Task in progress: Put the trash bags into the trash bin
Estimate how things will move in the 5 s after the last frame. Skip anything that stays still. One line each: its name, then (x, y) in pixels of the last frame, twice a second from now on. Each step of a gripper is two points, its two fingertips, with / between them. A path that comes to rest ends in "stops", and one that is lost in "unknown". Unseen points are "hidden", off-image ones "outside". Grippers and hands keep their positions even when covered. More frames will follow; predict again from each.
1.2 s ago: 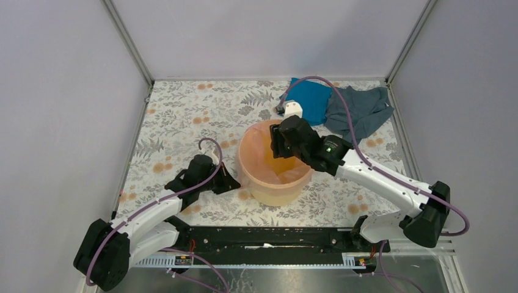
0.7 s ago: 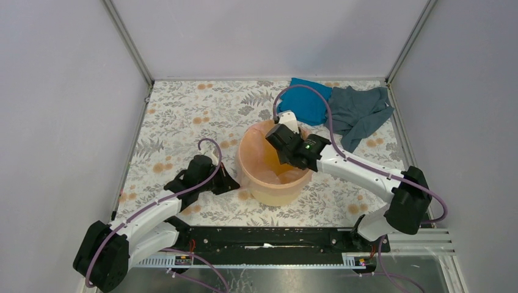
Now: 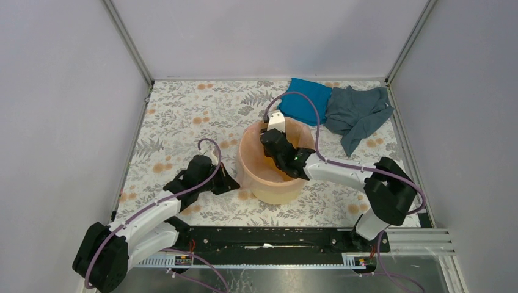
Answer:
robot's left gripper: (239, 185)/(239, 185) (239, 186)/(239, 186) (239, 185)/(239, 185) (239, 186)/(239, 186) (239, 186)/(239, 186) (239, 186)/(239, 186) (239, 186)/(239, 186) (237, 187)/(239, 187) (229, 186)/(240, 183) (212, 169)/(230, 162) (208, 146)/(226, 138)
robot's right gripper: (268, 141)/(275, 139) (268, 142)/(279, 139) (254, 147)/(265, 143) (266, 160)/(285, 152) (263, 178)/(283, 169) (262, 178)/(282, 171) (259, 164)/(281, 157) (263, 142)/(287, 134) (313, 141)/(341, 136) (320, 146)/(348, 141) (304, 157)/(329, 153)

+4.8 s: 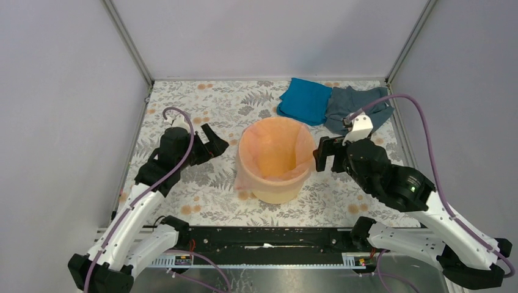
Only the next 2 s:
yellow bin lined with pink trash bag: (276, 160) (274, 160) (243, 153) stops
robot's left gripper: (209, 152)/(227, 143) (199, 137)/(218, 131) (190, 139)/(212, 135) (184, 138)/(206, 135) (170, 108)/(196, 112)
robot's right gripper: (314, 151)/(341, 146) (294, 157)/(313, 158) (269, 142)/(280, 146) (257, 128)/(280, 130) (300, 111)/(328, 106)

